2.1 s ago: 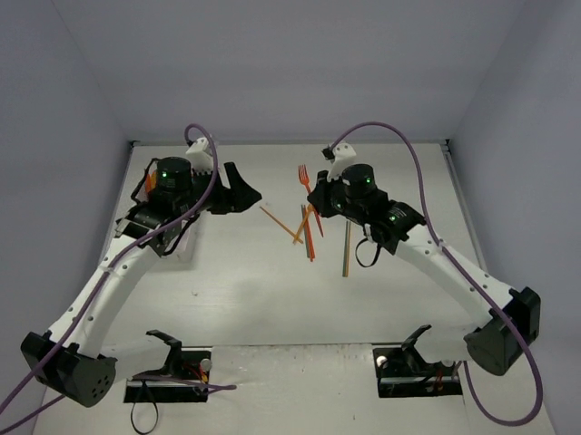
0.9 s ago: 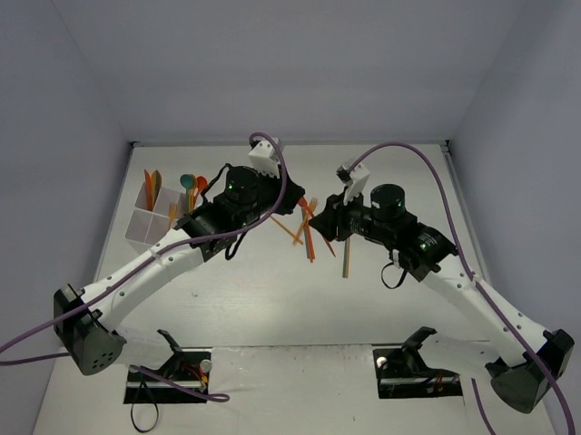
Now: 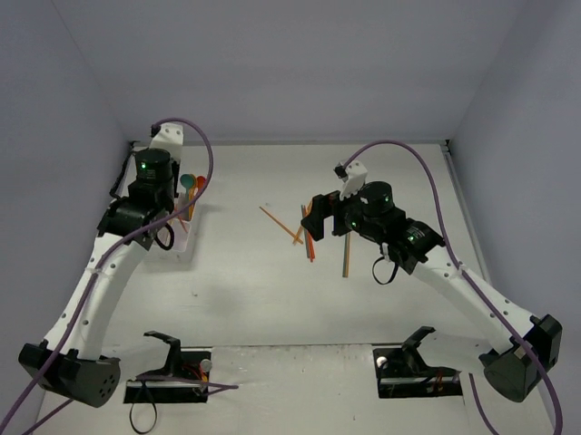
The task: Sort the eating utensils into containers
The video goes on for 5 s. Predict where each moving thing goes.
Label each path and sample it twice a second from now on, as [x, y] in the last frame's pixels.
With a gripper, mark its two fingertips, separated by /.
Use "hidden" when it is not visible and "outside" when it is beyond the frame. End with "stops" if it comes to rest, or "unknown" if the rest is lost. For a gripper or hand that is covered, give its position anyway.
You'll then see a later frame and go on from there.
red-orange plastic fork: [176, 208] hidden [167, 227] hidden hidden hidden hidden hidden hidden hidden hidden
yellow-orange plastic fork: [305, 219] [305, 219] [305, 219] [305, 219] [305, 219] [305, 219] [306, 221] [308, 218] [298, 205] [289, 193] [289, 193]
robot's left gripper: [156, 174]/[160, 175] [139, 172]/[143, 173] [147, 186]/[150, 187] [137, 184]/[158, 187] [160, 197]/[190, 196] [180, 226]/[207, 226] [181, 228]/[209, 227] [184, 226]/[212, 226] [217, 198]/[244, 197] [261, 179]/[281, 180] [270, 181]/[286, 182]
robot's right gripper: [302, 221]/[332, 208] [311, 217]/[341, 207] [315, 217]/[345, 209] [314, 223]/[341, 222] [309, 219]/[325, 221] [304, 215]/[316, 218] [307, 216]/[311, 217] [307, 214]/[310, 215] [289, 187]/[291, 186] [286, 192]/[289, 191] [285, 193]/[287, 192]

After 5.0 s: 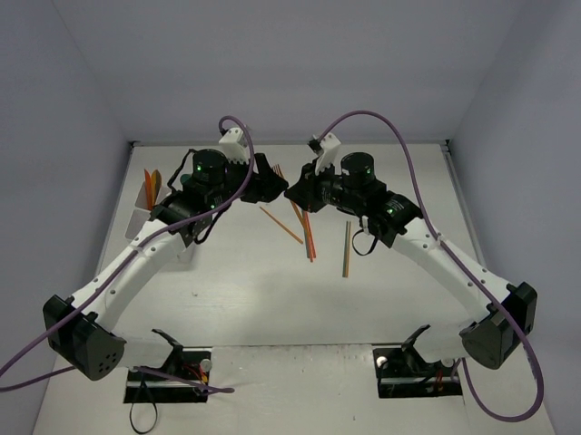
yellow-orange plastic fork: [289, 193] [286, 198] [268, 210] [185, 208] [172, 218] [169, 223] [168, 226] [168, 225] hidden hidden hidden
robot's left gripper: [269, 181]/[286, 182] [279, 172]/[282, 173] [259, 183]/[262, 184] [155, 181]/[159, 181] [129, 181]/[133, 181] [145, 194]/[149, 194] [144, 198]/[158, 199] [161, 190]/[193, 190] [174, 200]/[205, 201] [178, 202]/[209, 202] [181, 203]/[212, 203]
robot's right gripper: [285, 193]/[287, 192] [285, 195]/[287, 194] [278, 206]/[299, 192] [312, 206]/[337, 199] [320, 211]/[345, 206] [338, 217]/[363, 218] [349, 240]/[364, 242] [352, 251]/[361, 253] [351, 252]/[360, 253] [347, 250]/[356, 251] [352, 249]/[354, 249]

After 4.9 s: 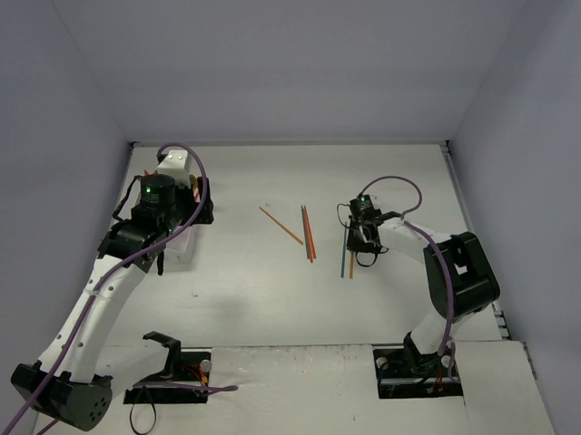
yellow-orange chopstick: [352, 250] [359, 247] [318, 206] [306, 202] [300, 202] [269, 200] hidden hidden hidden hidden hidden
robot's left gripper: [180, 202]/[211, 203] [206, 197]/[235, 198] [268, 190]/[294, 192] [285, 181]/[307, 181] [300, 182]/[303, 182] [268, 183]/[272, 183] [133, 175]/[137, 174] [121, 185]/[125, 184] [127, 204]/[132, 203] [118, 206]/[139, 200] [153, 184]/[183, 179]
robot's right gripper: [351, 249]/[354, 249] [356, 241]/[358, 241] [314, 204]/[316, 203] [304, 203]/[306, 202] [301, 204]/[303, 202] [288, 213]/[317, 197] [302, 214]/[333, 203] [324, 215]/[356, 208] [334, 230]/[361, 230] [335, 250]/[362, 253] [342, 258]/[359, 260]

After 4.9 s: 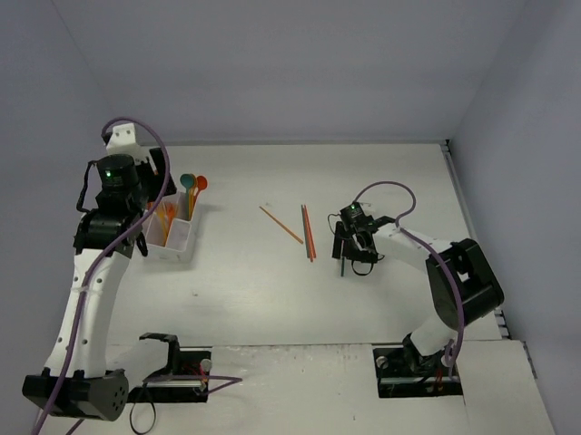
teal chopstick: [344, 249] [348, 246] [317, 212] [298, 200] [291, 201] [285, 200] hidden hidden hidden hidden hidden
robot's left gripper: [137, 181]/[167, 174] [177, 195]/[205, 191] [239, 195]/[266, 194] [270, 193]/[296, 194] [289, 190]/[301, 189] [285, 185]/[289, 185] [155, 162]/[160, 162] [136, 187]/[140, 187] [131, 195]/[145, 195] [111, 192]/[143, 183] [138, 207]/[169, 199]
robot's right gripper: [338, 258]/[361, 261] [348, 253]/[351, 254] [312, 219]/[315, 219] [301, 216]/[302, 215] [298, 217]/[300, 216] [286, 222]/[312, 207] [289, 226]/[316, 211] [290, 227]/[317, 212] [290, 233]/[315, 220] [284, 242]/[305, 231] [283, 239]/[299, 231]

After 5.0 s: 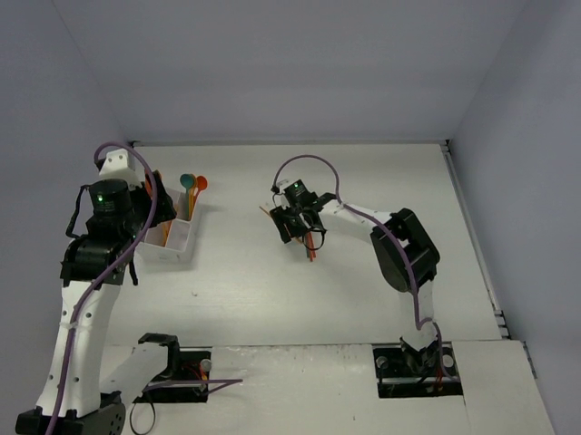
yellow-orange chopstick: [281, 226] [282, 227] [282, 233] [278, 215] [274, 200] [276, 193] [252, 197] hidden hidden hidden hidden
robot's left gripper: [139, 207]/[170, 199] [155, 209]/[185, 201] [181, 210]/[209, 203] [216, 195]/[242, 188] [249, 188]/[274, 183] [270, 180]/[273, 179] [232, 178]/[236, 178] [135, 176]/[139, 176] [141, 192]/[145, 192] [136, 208]/[145, 208] [119, 197]/[150, 190]
robot's right gripper: [284, 239]/[299, 231] [286, 240]/[290, 237] [285, 247]/[287, 246] [285, 219]/[287, 217] [284, 218]/[286, 217] [283, 217]/[285, 215] [277, 228]/[295, 215] [293, 232]/[312, 221] [306, 227]/[325, 218] [309, 237]/[325, 233] [313, 254]/[325, 252]

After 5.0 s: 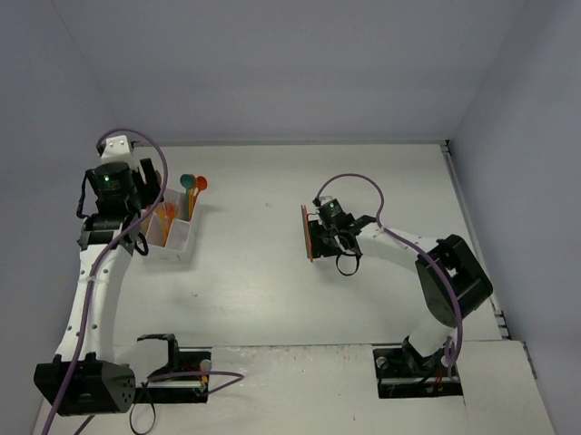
red-orange chopstick: [309, 232] [309, 231] [309, 230] [313, 225] [323, 216] [326, 186] [299, 182] [297, 181] [298, 180] [288, 185] [202, 193]
robot's left gripper: [120, 193]/[152, 185] [164, 196]/[194, 191] [173, 197]/[203, 192] [174, 197]/[204, 192] [189, 197]/[219, 193] [241, 189]/[269, 188] [277, 179]/[303, 178] [287, 176]/[302, 175] [296, 170]/[299, 170] [290, 175]/[293, 175] [197, 169]/[201, 169]
robot's right gripper: [313, 254]/[325, 252] [315, 253]/[324, 251] [313, 249]/[321, 248] [311, 246]/[319, 245] [321, 242]/[324, 242] [330, 214]/[333, 213] [309, 213]/[311, 212] [305, 211]/[308, 210] [304, 210]/[306, 209] [290, 217]/[319, 203] [292, 221]/[323, 209]

